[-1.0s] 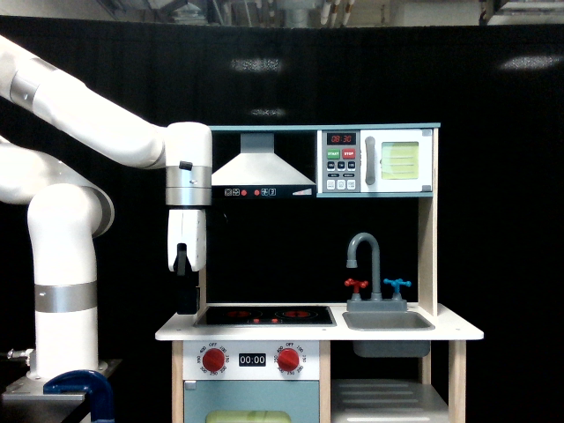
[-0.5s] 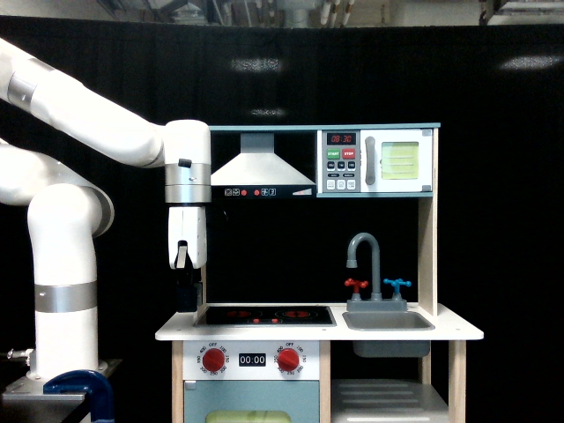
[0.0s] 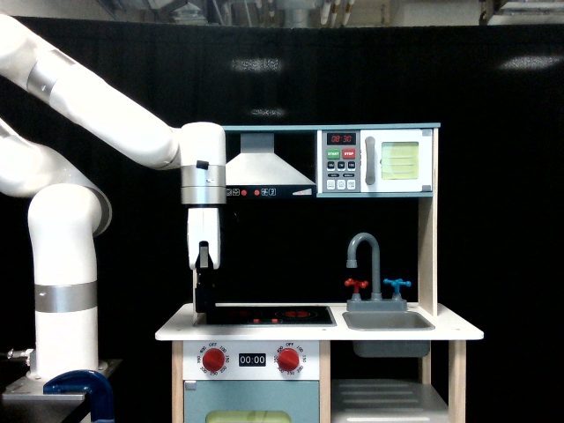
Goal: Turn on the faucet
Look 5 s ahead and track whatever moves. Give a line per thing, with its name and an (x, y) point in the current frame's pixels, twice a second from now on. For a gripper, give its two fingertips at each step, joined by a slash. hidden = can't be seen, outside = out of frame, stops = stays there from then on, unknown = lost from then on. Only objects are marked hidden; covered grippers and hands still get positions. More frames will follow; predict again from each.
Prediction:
gripper: (208, 300)/(207, 307) (220, 295)/(240, 301) (233, 272)/(269, 281) (245, 270)/(289, 277) (250, 259)/(295, 264) (248, 258)/(293, 260) (253, 252)/(297, 252) (261, 244)/(303, 245) (276, 241)/(316, 241) (288, 245)/(328, 246) (295, 250)/(334, 250)

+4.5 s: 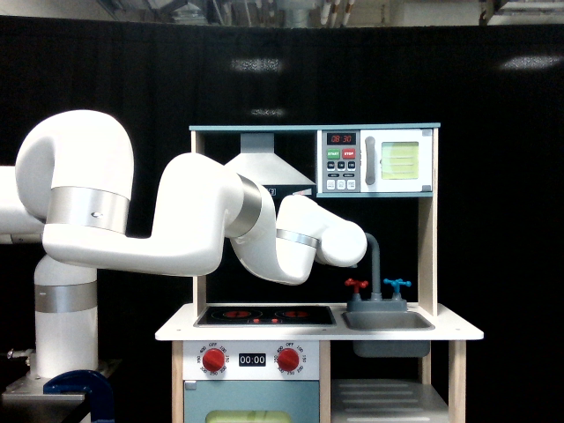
gray curved faucet spout: (365, 264) (365, 264) (365, 264) (365, 264) (365, 264) (365, 264) (367, 264) (372, 265) hidden hidden (380, 266)
gripper: (288, 245)/(328, 246) (295, 250)/(334, 250) (301, 253)/(341, 253) (306, 254)/(345, 254) (312, 254)/(352, 255) (310, 254)/(350, 255) (317, 254)/(356, 254) (327, 256)/(367, 257) (336, 257)/(376, 257) (336, 257)/(377, 257) (322, 251)/(364, 251)

